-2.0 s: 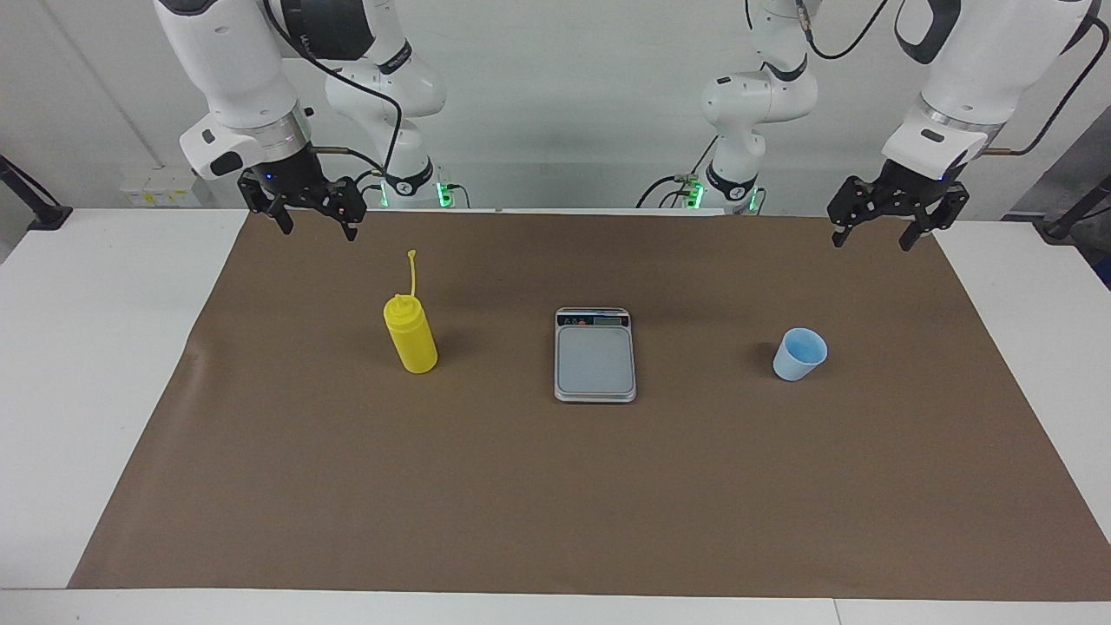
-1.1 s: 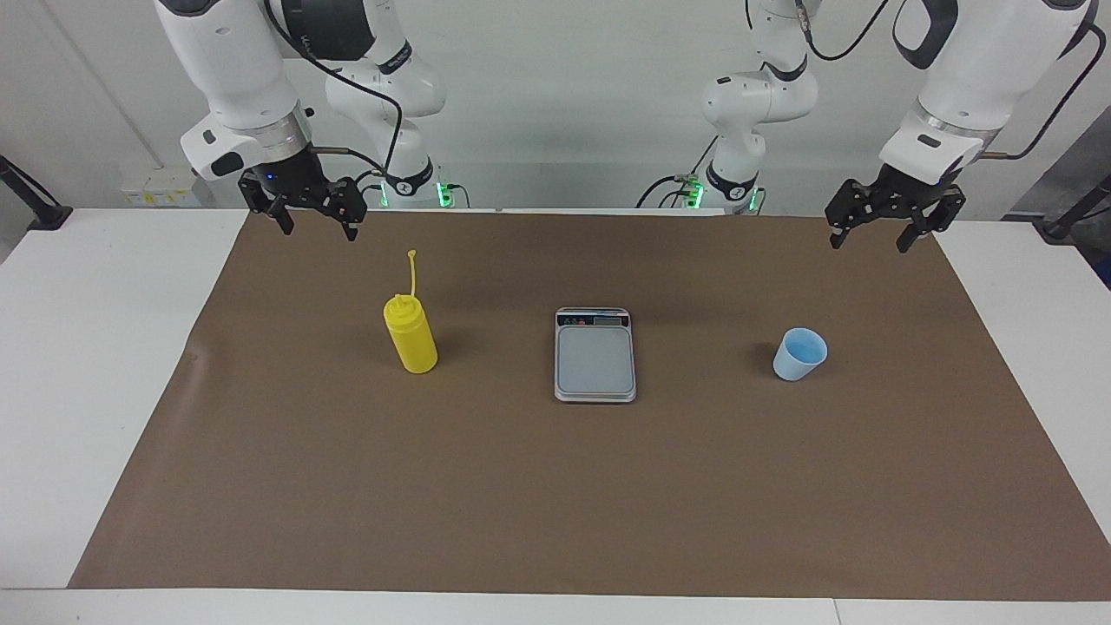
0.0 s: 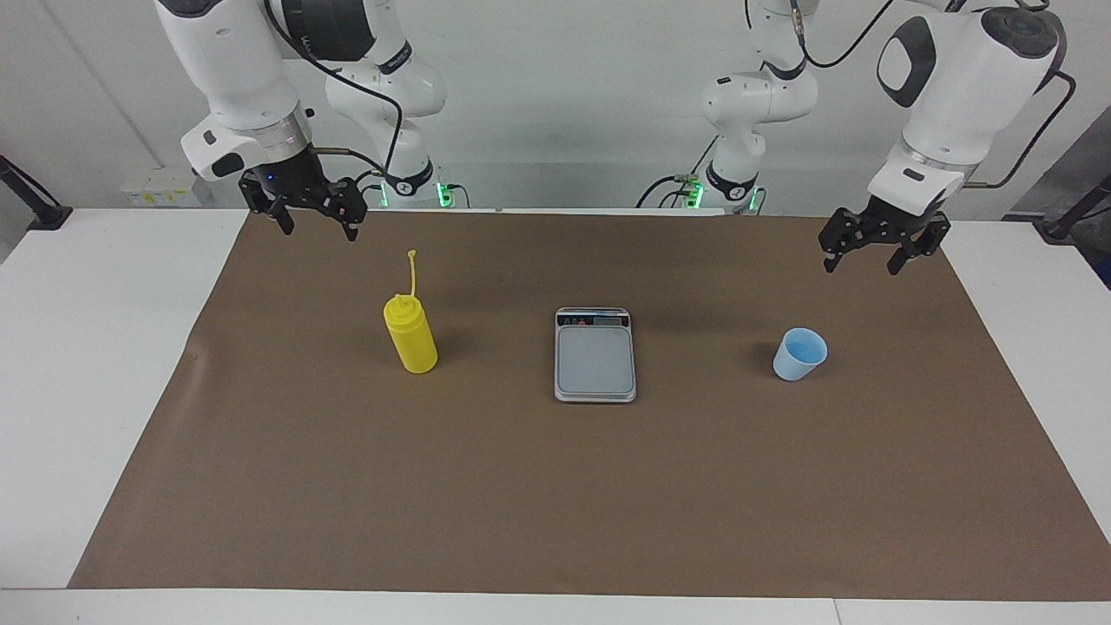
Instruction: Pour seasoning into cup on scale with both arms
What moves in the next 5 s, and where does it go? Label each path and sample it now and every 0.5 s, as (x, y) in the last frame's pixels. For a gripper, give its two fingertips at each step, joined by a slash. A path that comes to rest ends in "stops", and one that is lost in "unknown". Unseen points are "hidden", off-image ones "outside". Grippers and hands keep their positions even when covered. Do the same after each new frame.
light blue cup: (799, 354) (799, 354) (799, 354) (800, 355) (803, 357) (801, 348) (736, 339) (625, 346) (600, 354) stops
robot's left gripper: (824, 309)/(877, 308) (817, 340)/(864, 336) (801, 355)/(844, 349) (805, 360)/(826, 357) (823, 358)/(825, 358) (810, 342)/(812, 342) (710, 341)/(711, 340) (636, 349)/(637, 348) (616, 356)/(617, 356) (608, 357)/(622, 355) (633, 351)/(682, 345)

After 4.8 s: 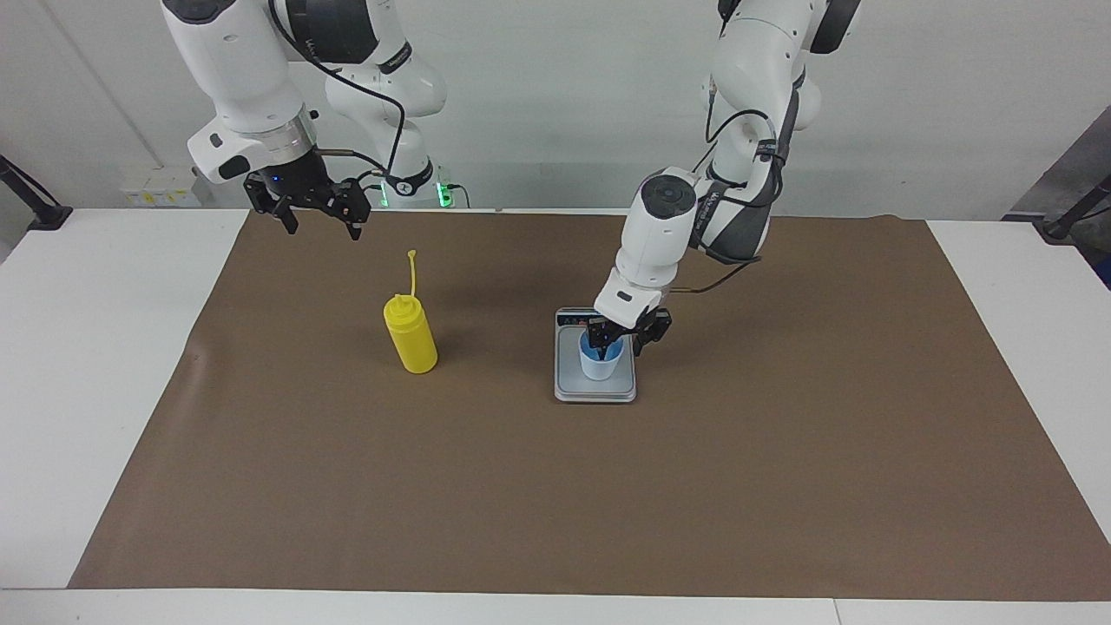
robot's left gripper: (604, 357)/(640, 352) (695, 335)/(748, 331) (780, 298)/(839, 300) (817, 262)/(878, 265) (819, 260)/(880, 263) (819, 258)/(880, 262) (819, 258)/(880, 261) (817, 255)/(878, 259) (817, 255)/(878, 259) (818, 255)/(879, 258) (824, 242)/(887, 246)
robot's right gripper: (296, 229)/(354, 235) (300, 230)/(361, 231) (311, 240)/(369, 221) (306, 283)/(353, 248) (319, 307)/(356, 267) (339, 332)/(368, 292) (363, 337)/(389, 300) (393, 341)/(417, 304) (394, 346)/(422, 311) (410, 349)/(436, 317) (441, 352)/(460, 327)

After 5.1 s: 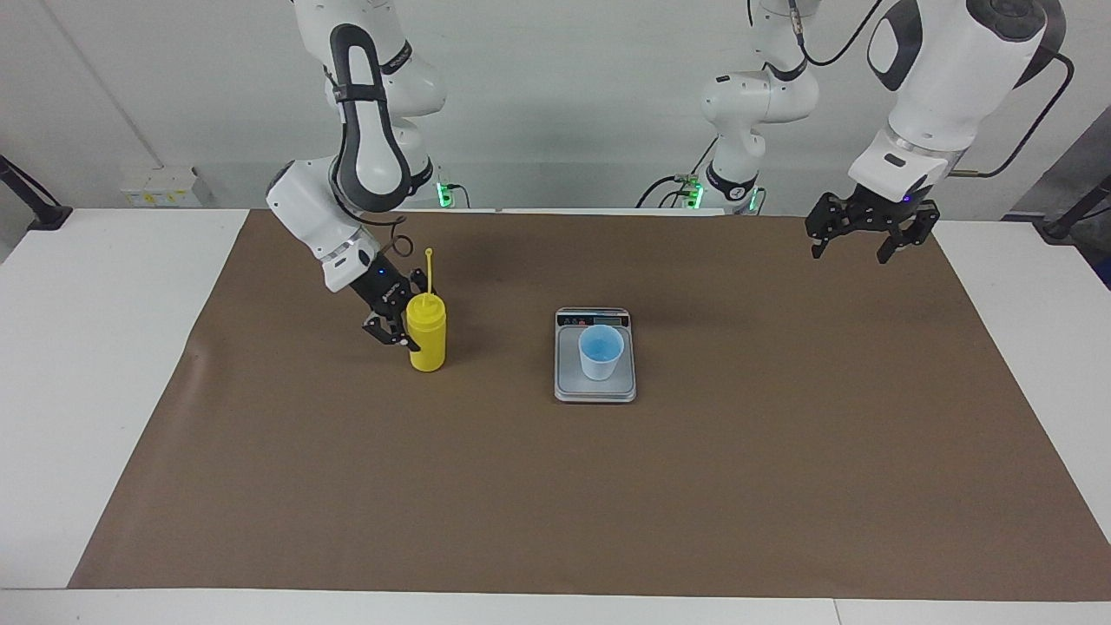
yellow squeeze bottle: (427, 328) (447, 326) (470, 317) (485, 308) (497, 306) (502, 332) (512, 344) stops
robot's right gripper: (442, 352)/(462, 327) (445, 344)/(461, 323) (467, 328)/(480, 307) (474, 320)/(487, 300) (488, 318)/(497, 299) (496, 357)/(501, 340) (504, 354)/(507, 337) stops

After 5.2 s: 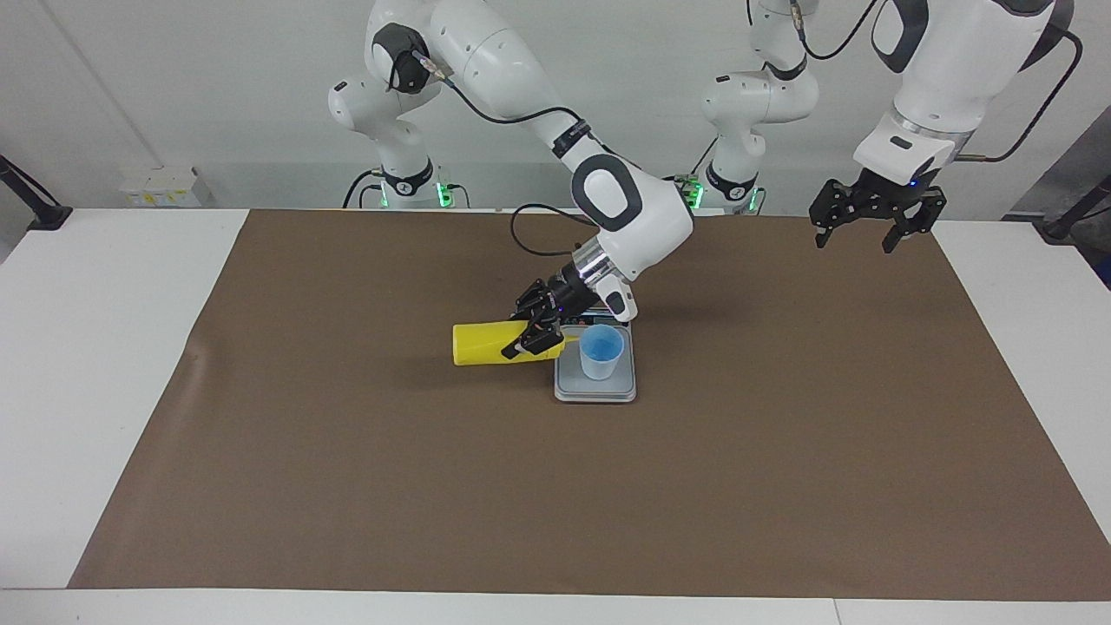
yellow squeeze bottle: (510, 342) (510, 342) (501, 340) (456, 346) (415, 356) (410, 360) (398, 352) (374, 339) stops
robot's right gripper: (505, 354)/(502, 333) (505, 354)/(503, 333) (493, 351)/(497, 331) (423, 360)/(438, 339) (395, 378)/(414, 355) (400, 376)/(419, 353) (379, 365)/(401, 336) (343, 366)/(374, 327) (309, 360)/(340, 321) (269, 331)/(313, 296) (283, 303)/(339, 279)

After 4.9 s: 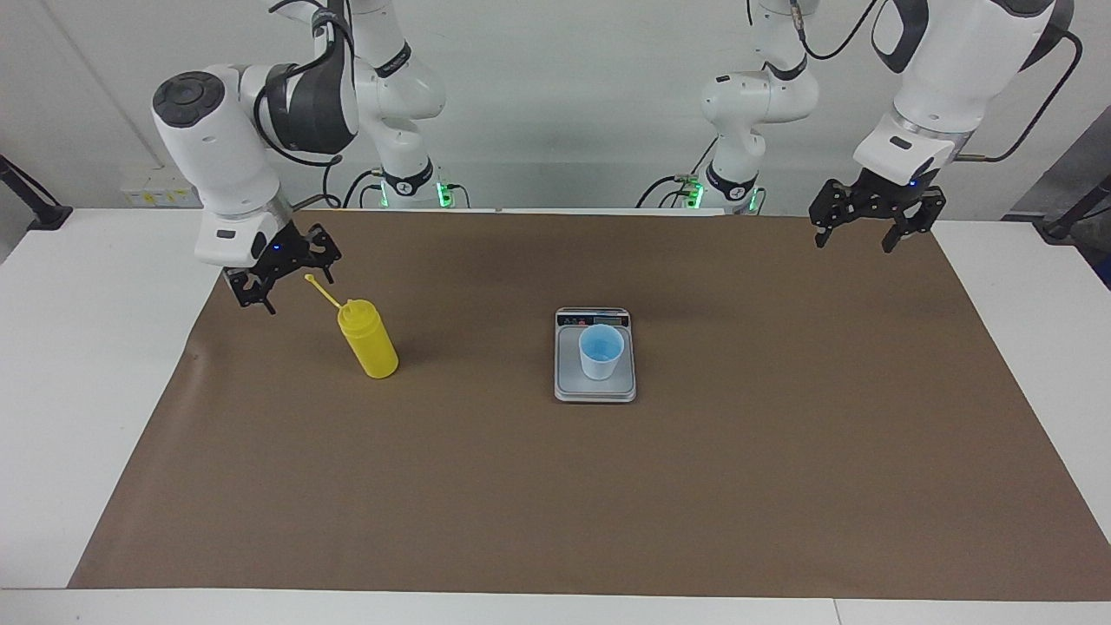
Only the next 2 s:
robot's right gripper: (272, 309)/(325, 282) (302, 289)/(362, 281) (308, 267)/(367, 270) (305, 264)/(363, 268) (305, 253)/(364, 257)

